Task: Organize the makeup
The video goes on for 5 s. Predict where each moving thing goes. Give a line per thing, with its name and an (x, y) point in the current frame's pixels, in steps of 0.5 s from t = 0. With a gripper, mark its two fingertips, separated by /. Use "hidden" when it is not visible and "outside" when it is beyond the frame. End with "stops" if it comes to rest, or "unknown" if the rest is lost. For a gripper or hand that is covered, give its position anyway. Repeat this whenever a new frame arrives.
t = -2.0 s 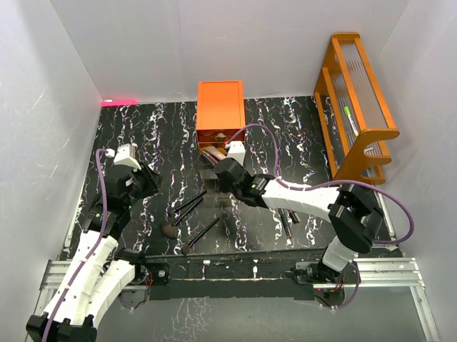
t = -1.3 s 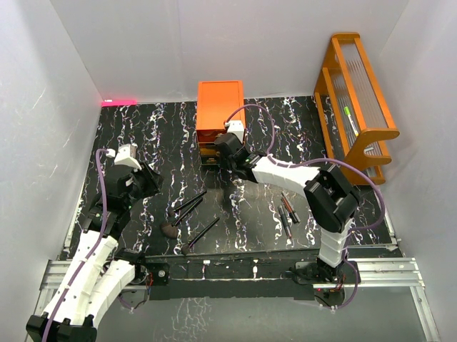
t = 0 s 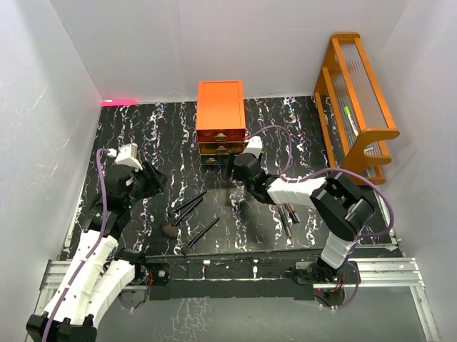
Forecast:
small clear drawer: (233, 159) (233, 159) (233, 159) (233, 160) (233, 162) (236, 172) (237, 178) stops
robot's right gripper: (228, 165)/(244, 165) (227, 166)/(242, 166) (227, 164)/(242, 165) (229, 162)/(238, 162) (230, 168)/(239, 168) (235, 181)/(244, 181) (238, 191)/(243, 191) (236, 191)/(249, 191) (234, 192)/(247, 191) stops

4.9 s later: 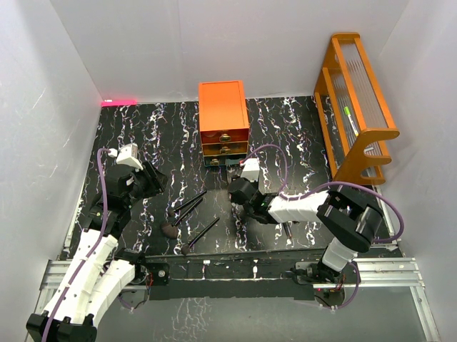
robot's right gripper: (235, 189)/(245, 188) (235, 194)/(246, 193) (236, 198)/(246, 196) (231, 201)/(246, 198) (234, 195)/(249, 192) (267, 200)/(280, 201) (278, 217)/(290, 220) (280, 222)/(291, 224) (280, 222)/(292, 225) (279, 222)/(291, 225) (279, 223)/(287, 225)

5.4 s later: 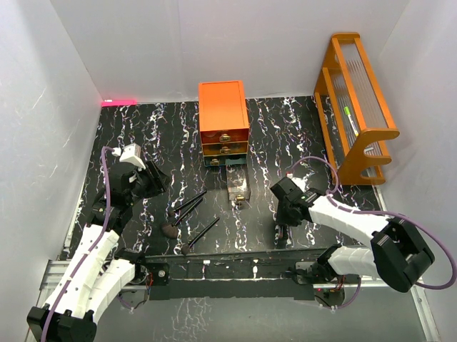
dark gray makeup pen: (281, 222) (255, 185) (237, 175) (237, 178) (237, 180) stops
robot's right gripper: (279, 222)/(284, 223) (251, 189)/(256, 189) (236, 176)/(240, 176) (235, 179)/(240, 178) (235, 181)/(240, 181) (236, 170)/(243, 169) (284, 185)/(293, 188) (285, 207)/(293, 210) (288, 208)/(296, 212) (289, 210)/(297, 213) (285, 214)/(293, 216)

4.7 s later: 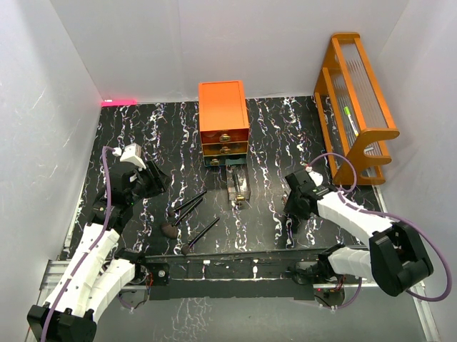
red lip gloss with black cap: (289, 210) (288, 210) (287, 208) (278, 201) (260, 190) (242, 179) (238, 179) (243, 179) stops
thin silver makeup pencil: (291, 207) hidden hidden hidden hidden hidden hidden hidden (330, 184) stops
robot's right gripper: (288, 212)/(296, 215) (284, 214)/(292, 216) (283, 212)/(289, 214) (277, 200)/(281, 200) (247, 183)/(251, 182) (235, 175)/(239, 174) (237, 178)/(240, 178) (236, 180)/(242, 179) (264, 151)/(273, 151) (311, 163)/(320, 166) (315, 163)/(323, 167)

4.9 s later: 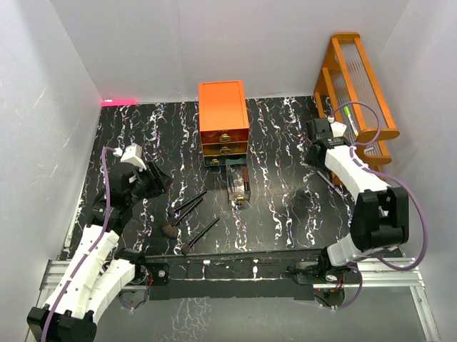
robot's left gripper: (162, 181)/(172, 179) (174, 176)/(186, 174) (258, 152)/(271, 154) (295, 171)/(307, 172) (282, 177)/(295, 181) (192, 161)/(207, 163) (163, 184)/(179, 185) (150, 187)/(167, 187) stops
robot's right gripper: (315, 164)/(323, 167) (304, 143)/(312, 145) (358, 141)/(367, 145) (370, 154)/(379, 159) (337, 153)/(339, 154) (317, 192)/(323, 196) (324, 191)/(325, 192) (341, 196)/(341, 197) (344, 195)/(345, 196) stops

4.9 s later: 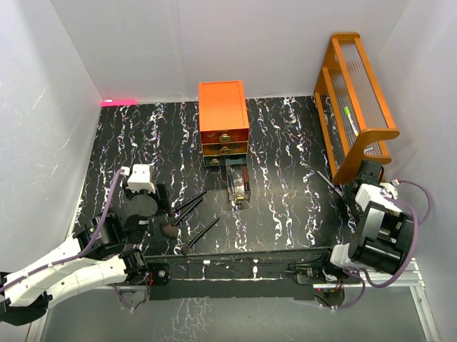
thin silver makeup pencil: (330, 184) (330, 184) (324, 187) (314, 189) (306, 191) (302, 192) (302, 192) (300, 192) (295, 193) (280, 189) (253, 176)
robot's right gripper: (347, 195)/(348, 196) (346, 190)/(346, 192) (335, 195)/(336, 196) (335, 181)/(336, 182) (265, 170)/(273, 171) (291, 174)/(304, 177) (294, 188)/(305, 190) (295, 189)/(302, 190) (294, 189)/(298, 190) (278, 185)/(280, 185) (248, 163)/(250, 163)

